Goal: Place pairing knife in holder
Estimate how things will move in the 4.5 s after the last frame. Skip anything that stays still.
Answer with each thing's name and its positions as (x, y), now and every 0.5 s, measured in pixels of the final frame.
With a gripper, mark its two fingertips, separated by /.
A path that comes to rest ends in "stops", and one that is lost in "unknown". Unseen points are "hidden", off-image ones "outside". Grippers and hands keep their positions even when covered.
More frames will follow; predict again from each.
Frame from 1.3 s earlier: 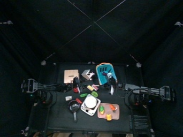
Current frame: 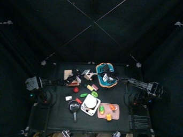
paring knife: (95, 74) (95, 74) (95, 73) (95, 73) (94, 74) (92, 74) (90, 74) stops
robot's right gripper: (99, 75)/(100, 73) (99, 74)/(100, 73) (98, 74)/(100, 72) (98, 75)/(99, 73) (97, 75)/(98, 73) (96, 75)/(97, 73) (93, 76)/(96, 73) (91, 78)/(94, 74) (91, 79)/(93, 75) (92, 79)/(95, 74)

